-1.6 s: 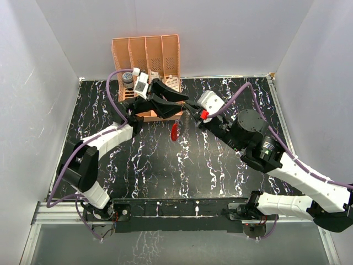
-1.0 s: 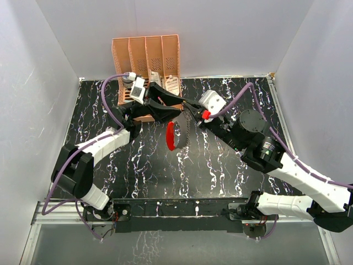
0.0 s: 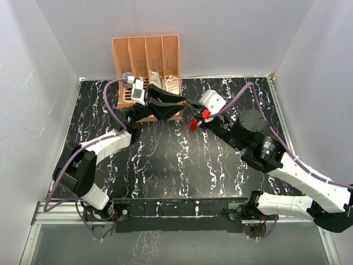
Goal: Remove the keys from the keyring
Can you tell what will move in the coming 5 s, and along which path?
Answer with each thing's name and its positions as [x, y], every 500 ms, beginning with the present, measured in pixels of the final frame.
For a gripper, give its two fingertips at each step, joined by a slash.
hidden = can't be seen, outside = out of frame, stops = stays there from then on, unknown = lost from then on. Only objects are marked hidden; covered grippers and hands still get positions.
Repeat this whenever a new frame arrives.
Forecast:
metal keyring holder with red handle: [190, 118] [188, 119] [186, 120] [186, 119] [186, 122] [186, 125] [183, 123] [189, 125] [184, 121] [182, 123] [188, 125]
robot's left gripper: [185, 98]/[186, 105] [177, 95]/[178, 105] [176, 91]/[178, 101] [178, 92]/[180, 102] [179, 95]/[181, 105] [181, 96]/[182, 106] [184, 96]/[184, 106] [186, 101]/[186, 111] [185, 99]/[185, 109] [180, 102]/[181, 113] [174, 91]/[177, 101]

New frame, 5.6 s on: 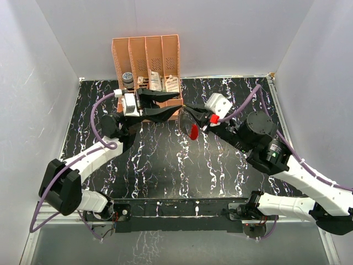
metal keyring holder with red handle: [188, 125] [185, 130] [183, 134] [184, 135] [180, 136] [180, 135] [180, 135] [180, 134] [180, 130] [180, 122] [177, 152]
small key with yellow head: [186, 107] [183, 113] [180, 118] [181, 118] [181, 118] [181, 118] [180, 117] [179, 117] [180, 114] [180, 111] [177, 115]
robot's left gripper: [179, 94]/[182, 104] [167, 99]/[172, 111] [175, 112]/[177, 121] [175, 110]/[177, 120] [178, 109]/[179, 119] [177, 110]/[178, 121] [178, 109]/[179, 121] [180, 108]/[181, 119] [182, 110]/[182, 112] [178, 101]/[179, 102] [175, 93]/[175, 95]
robot's right gripper: [184, 106]/[185, 104] [178, 115]/[179, 113] [177, 117]/[178, 115] [179, 117]/[180, 115] [179, 117]/[180, 115] [179, 116]/[180, 114] [179, 116]/[180, 114] [177, 117]/[178, 115] [177, 115]/[178, 113] [178, 112]/[179, 110] [175, 115]/[176, 113]

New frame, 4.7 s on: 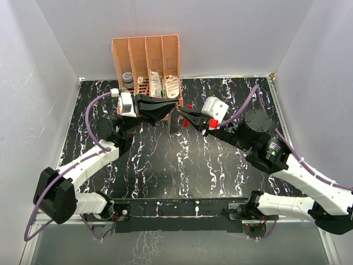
metal keyring holder with red handle: [178, 119] [177, 170] [177, 179] [178, 184] [177, 184] [177, 184] [176, 175] [175, 164] [174, 153] stops
small key with yellow head: [180, 109] [176, 118] hidden hidden hidden hidden hidden hidden [213, 145] stops
robot's left gripper: [177, 99]/[178, 101] [173, 90]/[174, 92] [163, 96]/[165, 97] [177, 131]/[178, 132] [176, 165]/[177, 166] [174, 184]/[175, 184] [177, 186]/[178, 186] [177, 162]/[178, 162] [175, 149]/[177, 149] [169, 138]/[172, 139] [143, 122]/[158, 124]
robot's right gripper: [178, 111]/[179, 109] [173, 119]/[174, 117] [182, 113]/[183, 111] [195, 121]/[196, 120] [197, 129]/[198, 128] [195, 134]/[196, 134] [198, 133]/[199, 133] [199, 137]/[200, 137] [203, 138]/[207, 137] [204, 129]/[214, 129] [219, 110]/[237, 112]

